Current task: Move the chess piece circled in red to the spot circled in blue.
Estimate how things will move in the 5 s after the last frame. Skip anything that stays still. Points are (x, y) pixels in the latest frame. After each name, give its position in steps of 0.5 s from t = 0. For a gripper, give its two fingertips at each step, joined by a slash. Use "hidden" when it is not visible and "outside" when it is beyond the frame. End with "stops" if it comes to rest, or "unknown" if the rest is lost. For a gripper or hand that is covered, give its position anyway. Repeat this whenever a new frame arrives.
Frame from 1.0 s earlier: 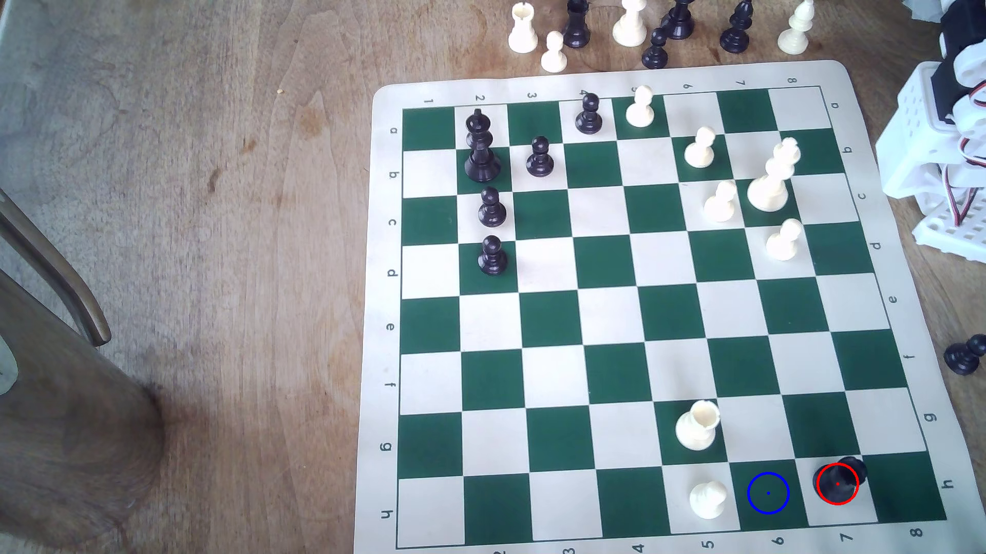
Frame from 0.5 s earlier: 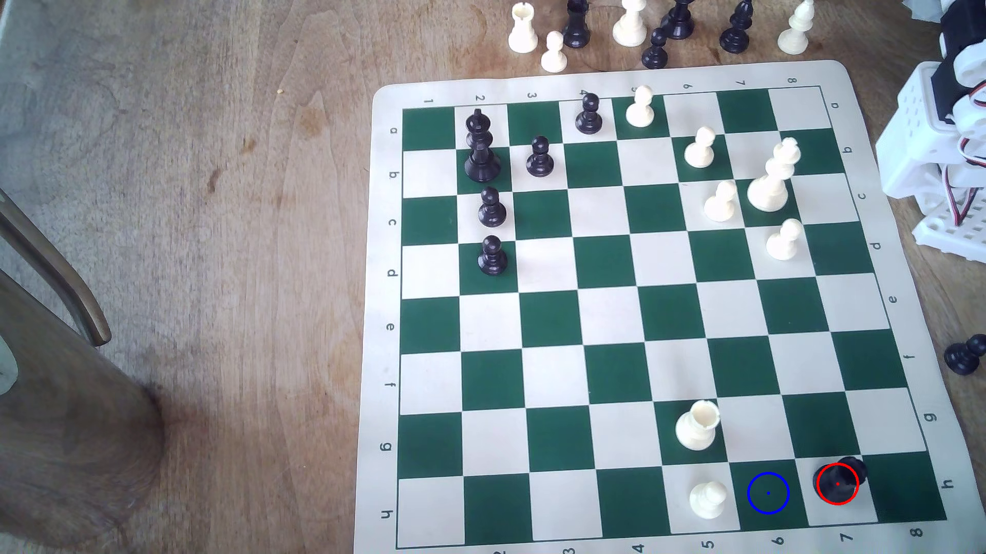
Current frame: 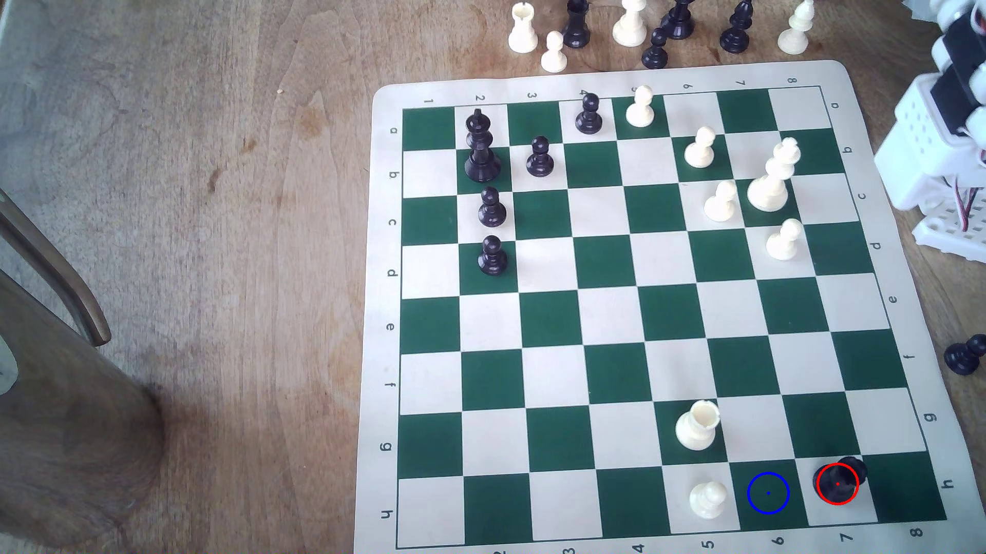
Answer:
gripper: outside (757, 191)/(757, 191) (790, 271)/(778, 260) (862, 380)/(842, 356) (881, 448)/(841, 408) (864, 482)/(825, 443) (851, 485)/(815, 448) (855, 484)/(823, 451) (859, 486)/(836, 464) (862, 489)/(852, 479) (878, 461)/(868, 451)

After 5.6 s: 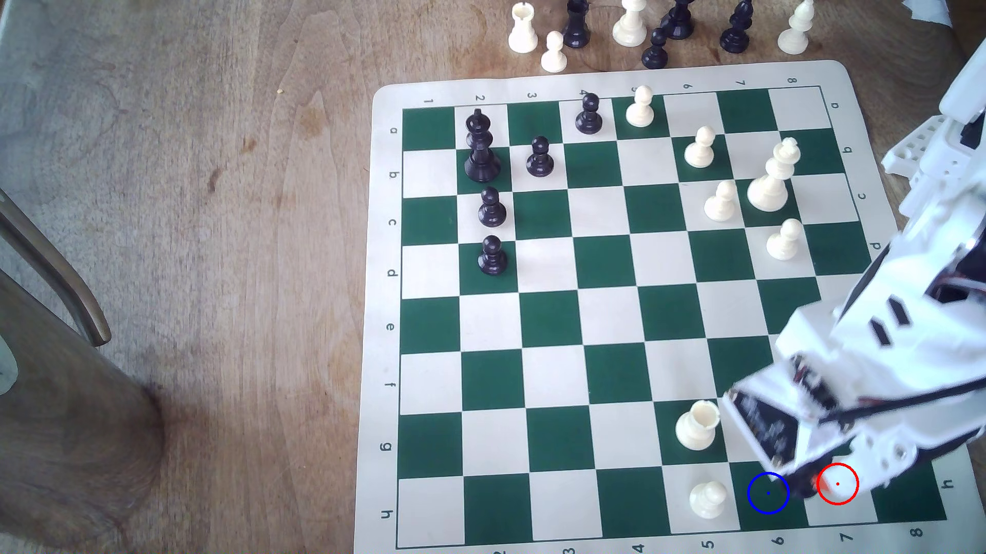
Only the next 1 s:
gripper: (822, 479)/(813, 469) (788, 494)/(780, 484) (791, 493)/(783, 483)

